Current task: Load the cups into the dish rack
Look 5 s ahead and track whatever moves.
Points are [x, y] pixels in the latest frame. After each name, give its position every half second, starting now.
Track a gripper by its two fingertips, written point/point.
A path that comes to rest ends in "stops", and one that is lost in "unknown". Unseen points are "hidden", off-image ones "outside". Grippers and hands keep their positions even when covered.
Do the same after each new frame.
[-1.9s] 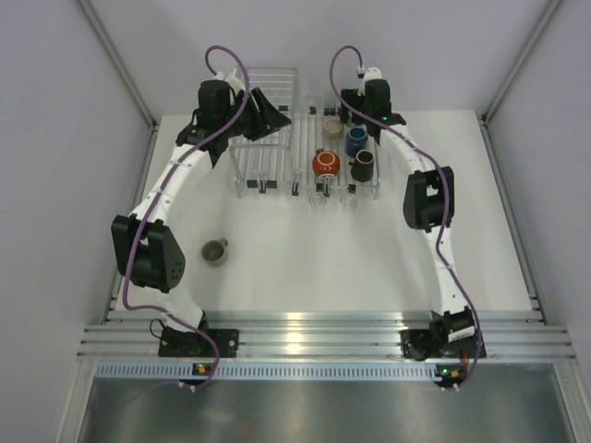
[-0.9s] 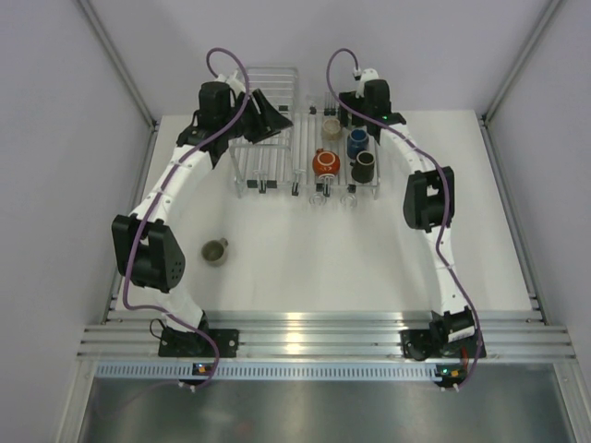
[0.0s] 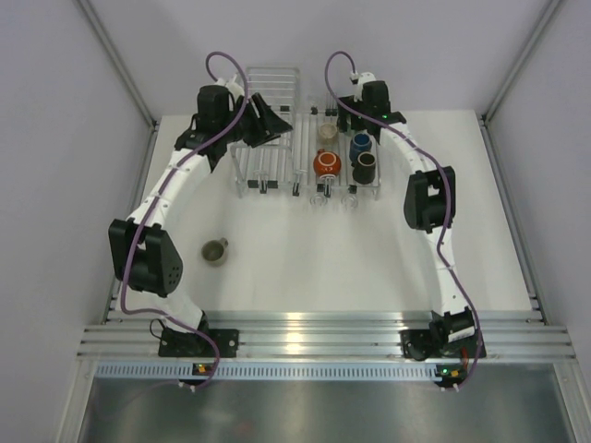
olive-grey cup: [214, 252] [214, 252] [214, 252] [214, 252] [214, 252] [214, 252] hidden hidden [214, 252] [216, 252] [256, 193]
robot's left gripper: [280, 134]/[290, 127] [279, 134]/[290, 127] [278, 134]/[289, 127] [267, 134]/[281, 129] [250, 158]/[268, 157] [235, 233]/[257, 227] [225, 255]/[245, 248] [218, 253]/[239, 245] [218, 250]/[226, 247] [228, 247]/[228, 247] [262, 190]/[262, 190]
robot's right gripper: [340, 126]/[363, 121] [339, 127]/[365, 121] [340, 126]/[366, 121] [347, 103]/[375, 102] [359, 89]/[389, 90] [378, 95]/[411, 95] [382, 104]/[414, 105] [379, 106]/[411, 107] [378, 109]/[410, 109] [379, 108]/[411, 108] [405, 113]/[436, 116]

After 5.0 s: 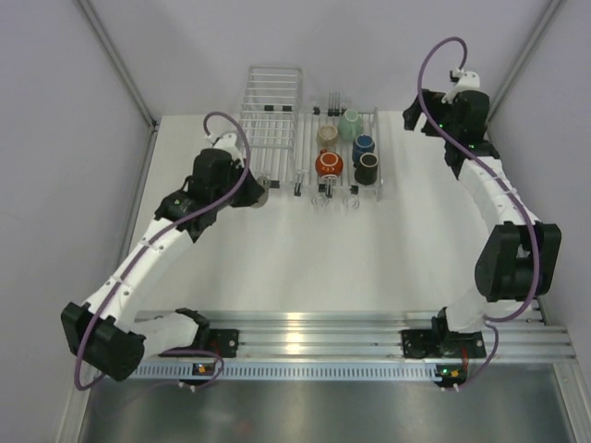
olive-grey cup: [256, 193] [288, 132] [311, 109] [326, 104] [334, 107] [338, 108] [340, 94] [344, 70] [340, 114] [339, 133] [342, 139]
robot's left gripper: [262, 189]/[262, 189] [281, 115]/[281, 115] [308, 95]/[308, 95] [317, 99]/[317, 99] [326, 103]/[326, 103] [328, 105]/[328, 105] [333, 107]/[320, 101] [321, 114]/[321, 109] [296, 118]/[310, 117] [293, 132]/[307, 129] [287, 137]/[301, 133]
robot's right gripper: [405, 113]/[436, 116] [413, 104]/[438, 110] [351, 111]/[367, 102] [340, 116]/[352, 100] [335, 116]/[347, 96] [331, 115]/[340, 102] [330, 115]/[341, 104] [337, 71]/[354, 64] [329, 115]/[347, 110] [329, 133]/[346, 126] [333, 142]/[349, 134]

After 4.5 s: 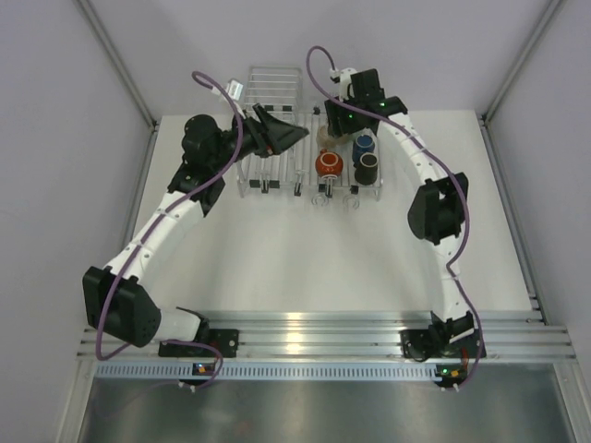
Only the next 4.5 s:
olive-grey cup: [339, 134] [342, 139] [344, 142] [345, 143] stops
robot's left gripper: [293, 132]/[307, 129] [287, 137]/[301, 133] [285, 138]/[298, 134] [284, 139]/[298, 135] [282, 138]/[296, 134] [281, 140]/[294, 135] [279, 141]/[293, 137] [243, 130]/[261, 125] [197, 137]/[215, 124] [193, 140]/[210, 127]
robot's right gripper: [329, 133]/[346, 126] [333, 142]/[349, 134] [335, 142]/[351, 134] [335, 143]/[351, 135] [334, 144]/[353, 134] [335, 143]/[356, 133] [333, 138]/[356, 127] [396, 75]/[428, 77] [430, 133]/[460, 142] [429, 131]/[459, 139]

